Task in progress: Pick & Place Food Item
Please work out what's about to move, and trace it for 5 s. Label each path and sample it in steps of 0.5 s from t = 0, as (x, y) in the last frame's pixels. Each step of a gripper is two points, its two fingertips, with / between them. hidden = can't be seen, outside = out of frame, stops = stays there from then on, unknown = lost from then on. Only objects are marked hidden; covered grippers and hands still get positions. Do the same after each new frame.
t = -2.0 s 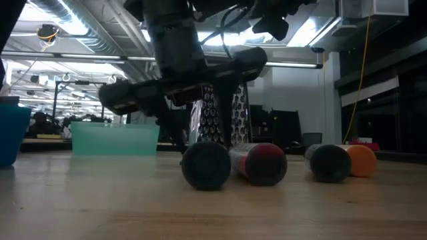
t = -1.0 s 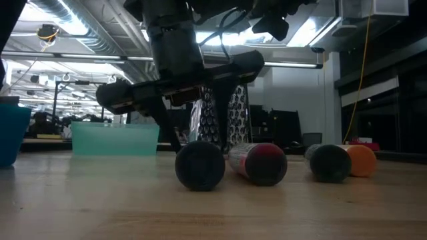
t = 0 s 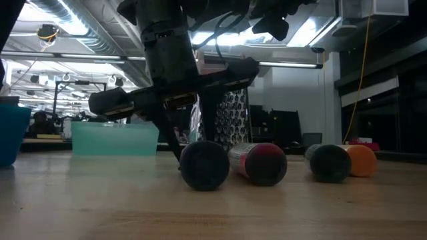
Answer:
dark blue bottle: (205, 164) (205, 146) (168, 86) (127, 71) (120, 101) hidden hidden hidden hidden hidden hidden
robot's left gripper: (184, 165)/(207, 159) (204, 149)/(220, 143) (170, 74)/(180, 70) (136, 58)/(140, 57) (136, 99)/(136, 99) (141, 134)/(140, 135) (142, 143)/(141, 144) (152, 123)/(154, 126) (171, 79)/(182, 74) (179, 71)/(198, 62) (212, 94)/(236, 80)
robot's right gripper: (253, 11)/(252, 28) (252, 12)/(251, 29) (249, 12)/(250, 28) (243, 14)/(247, 30) (241, 20)/(248, 35) (241, 21)/(248, 36) (241, 21)/(248, 36) (241, 20)/(248, 35) (241, 18)/(247, 33) (244, 11)/(246, 28) outside

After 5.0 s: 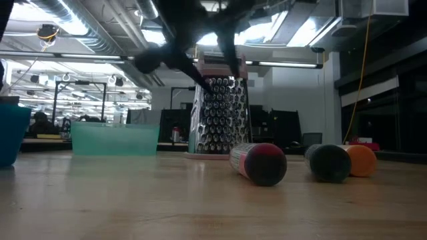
red bottle: (258, 163) (258, 163) (258, 163) (258, 163) (257, 163) (260, 163) (267, 165) (279, 140) (295, 97) (245, 31) (146, 40)
dark green bottle: (328, 163) (328, 163) (328, 163) (328, 163) (328, 163) (328, 163) (328, 163) (333, 163) (343, 163) stops
robot's left gripper: (212, 94)/(236, 80) (225, 109)/(246, 96) (238, 139)/(260, 126) (218, 149)/(245, 137) (217, 160)/(247, 146) (232, 172)/(260, 157) (236, 176)/(268, 160) (236, 176)/(255, 167) (279, 120)/(290, 109) (245, 29)/(254, 18) (151, 34)/(158, 29)

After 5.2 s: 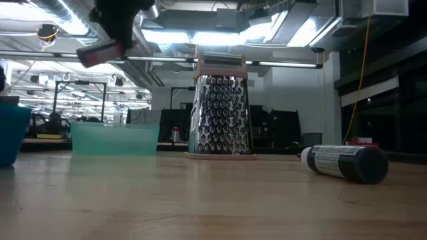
red bottle: (103, 52) (115, 79) hidden hidden hidden hidden hidden hidden hidden hidden hidden
robot's left gripper: (124, 52)/(128, 50) (133, 80)/(134, 80) (136, 128)/(135, 130) (141, 141)/(140, 143) (145, 130)/(143, 136) (170, 94)/(182, 94) (154, 81)/(170, 80) (214, 64)/(237, 51) (302, 126)/(326, 107) (299, 144)/(327, 129) (286, 150)/(315, 137)

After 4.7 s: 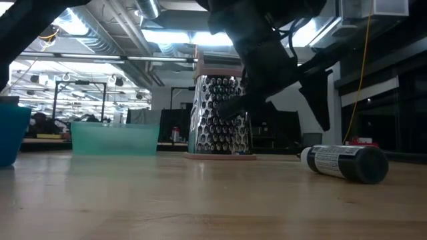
dark green bottle: (344, 163) (346, 163) (347, 163) (352, 164) (354, 164) (367, 138) (331, 77) (231, 28) (142, 25) (112, 60) (116, 83)
orange bottle: hidden hidden hidden hidden hidden (366, 161) (358, 160) stops
robot's left gripper: (297, 146)/(325, 131) (288, 155)/(318, 141) (293, 173)/(323, 159) (302, 174)/(328, 161) (311, 173)/(336, 160) (335, 157)/(350, 147) (342, 69)/(356, 56) (253, 17)/(262, 7) (159, 14)/(162, 11) (133, 81)/(135, 79) (130, 107)/(133, 104)

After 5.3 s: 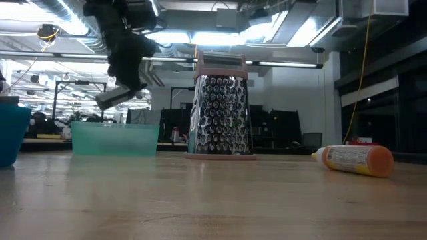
dark green bottle: (118, 96) (109, 116) (111, 129) (112, 139) (113, 142) stops
metal box grater with pink trim: (221, 107) (221, 107) (221, 107) (221, 106) (222, 106) (223, 105) (235, 101) stops
robot's left gripper: (137, 95)/(139, 92) (126, 117)/(127, 116) (132, 133)/(130, 134) (137, 133)/(135, 135) (160, 115)/(162, 115) (200, 71)/(203, 64) (214, 58)/(224, 46) (218, 53)/(229, 40) (237, 4)/outside outside outside

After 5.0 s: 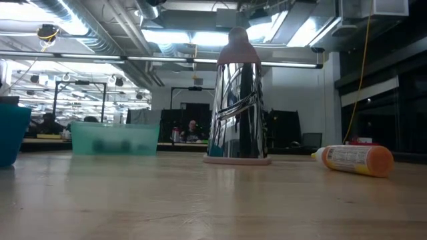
orange bottle: (354, 160) (354, 160) (354, 160) (354, 160) (354, 160) (354, 160) (354, 160) (341, 134) (295, 27) hidden hidden
robot's left gripper: outside (225, 4)/outside (227, 10)/outside (231, 15)/outside (232, 21)/(245, 3) (232, 21)/(245, 3) (232, 20)/(245, 2) (232, 20)/(245, 2) (235, 17)/outside outside outside
robot's right gripper: outside outside (394, 26)/(396, 44) (369, 99)/(386, 116) (344, 128)/(363, 144) (320, 140)/(338, 158) (312, 152)/(327, 166) (309, 147)/(316, 156) (273, 13)/(275, 26) outside outside

